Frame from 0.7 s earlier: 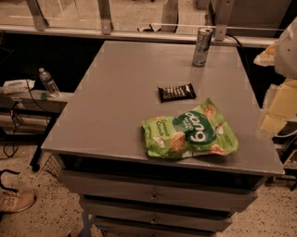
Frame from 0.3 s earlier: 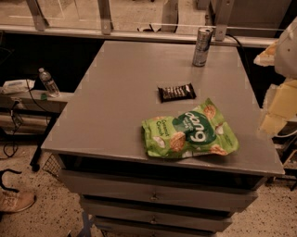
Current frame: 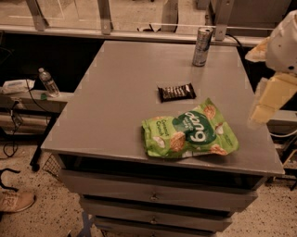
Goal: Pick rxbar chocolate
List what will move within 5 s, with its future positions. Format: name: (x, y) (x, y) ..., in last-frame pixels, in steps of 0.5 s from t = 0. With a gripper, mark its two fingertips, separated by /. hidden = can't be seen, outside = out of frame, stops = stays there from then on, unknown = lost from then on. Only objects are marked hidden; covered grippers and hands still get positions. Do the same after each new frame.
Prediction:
robot gripper: (253, 125)/(246, 57) (230, 103)/(222, 45) (209, 93)/(200, 43) (192, 94)/(184, 47) (181, 101)/(174, 58) (180, 106)/(175, 67) (179, 112)/(176, 76) (178, 113)/(175, 81) (177, 112)/(175, 83) (177, 110)/(176, 86) (176, 105)/(176, 93)

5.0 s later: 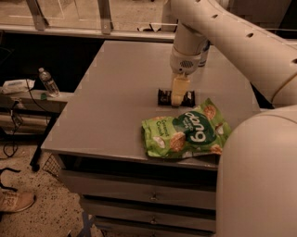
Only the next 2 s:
black chocolate RXBAR: (176, 98) (172, 92) (167, 83) (164, 76) (164, 73)
robot gripper: (176, 105)/(176, 93) (172, 97)/(172, 86) (167, 89)/(168, 78) (163, 82)/(165, 71) (163, 79)/(165, 69)

